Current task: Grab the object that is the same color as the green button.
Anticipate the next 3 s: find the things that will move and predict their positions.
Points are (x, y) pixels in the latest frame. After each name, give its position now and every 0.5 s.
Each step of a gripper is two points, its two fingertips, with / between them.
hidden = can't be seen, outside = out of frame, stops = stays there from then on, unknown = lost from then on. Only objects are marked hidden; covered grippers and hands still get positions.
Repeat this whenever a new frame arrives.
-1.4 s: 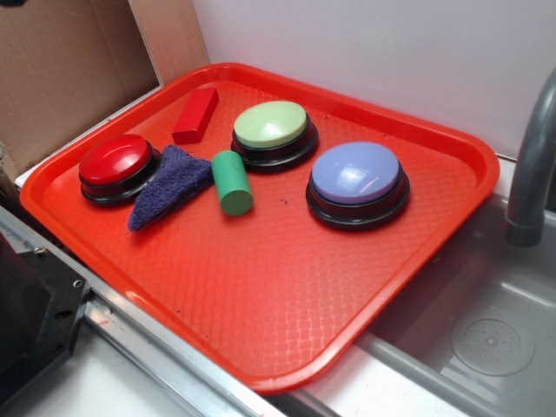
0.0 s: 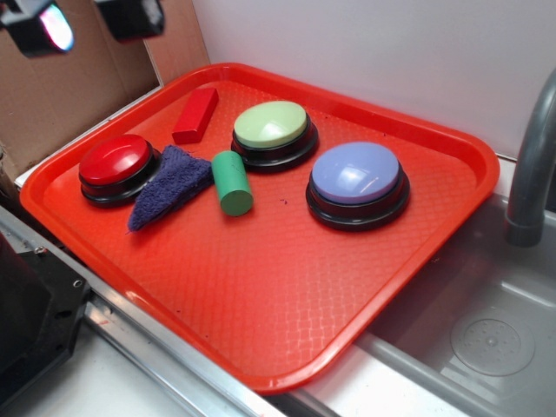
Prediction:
green cylinder: (232, 183) (232, 183) (232, 183) (232, 183) (233, 183) (231, 175) (206, 136)
robot's right gripper: (80, 58)/(154, 43) (141, 111)/(212, 88) (180, 148)/(245, 123) (206, 188)/(269, 165) (215, 206)/(276, 183) (228, 208)/(272, 191) (208, 183)/(256, 171)

